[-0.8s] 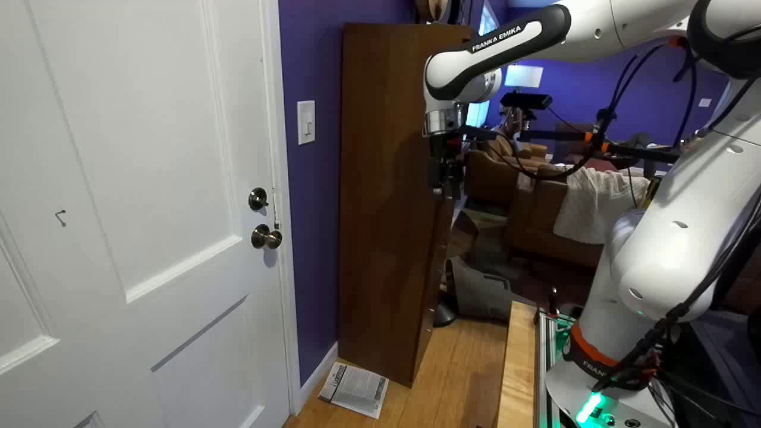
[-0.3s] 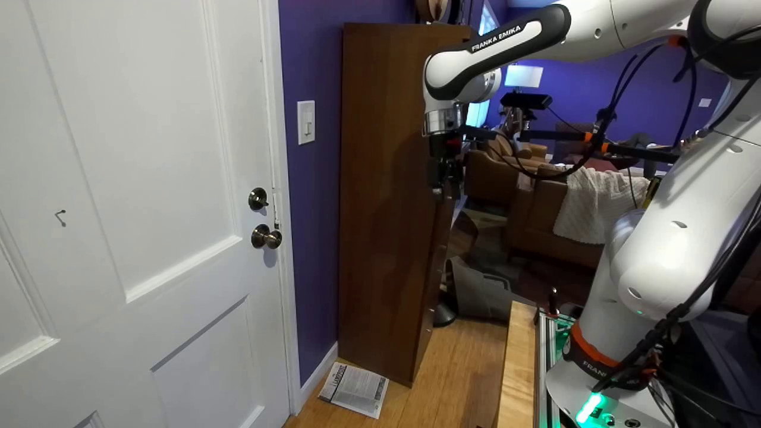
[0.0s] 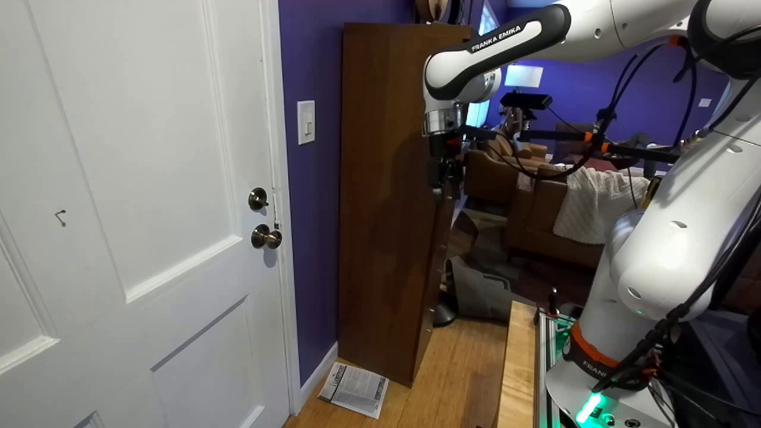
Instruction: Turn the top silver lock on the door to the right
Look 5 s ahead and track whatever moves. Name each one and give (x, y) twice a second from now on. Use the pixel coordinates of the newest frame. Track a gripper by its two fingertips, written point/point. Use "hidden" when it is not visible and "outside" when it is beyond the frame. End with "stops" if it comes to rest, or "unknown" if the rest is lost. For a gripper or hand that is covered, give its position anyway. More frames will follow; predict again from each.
gripper: (456, 200)/(442, 204) (436, 193)/(423, 204) (384, 181)/(369, 203) (350, 176)/(337, 205) (344, 176)/(331, 205) (331, 174)/(319, 203) (299, 182)/(287, 209) (281, 189)/(274, 203) (273, 192)/(265, 208) (267, 198)/(264, 204) (266, 200)/(263, 204)

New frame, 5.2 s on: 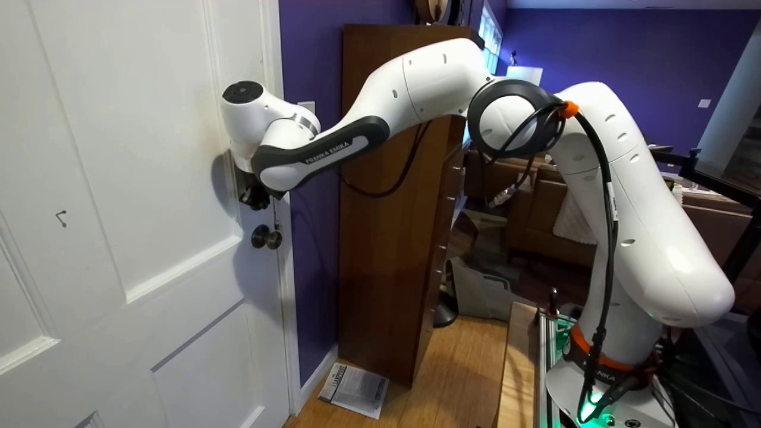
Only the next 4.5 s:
gripper: (266, 201)/(263, 204) (266, 203)/(262, 205) (266, 203)/(262, 205) (265, 205)/(261, 206) (264, 206)/(261, 206) (270, 209)/(267, 208) (283, 212)/(277, 209) (285, 208)/(267, 213) (308, 184)/(288, 200) (319, 167)/(298, 185)

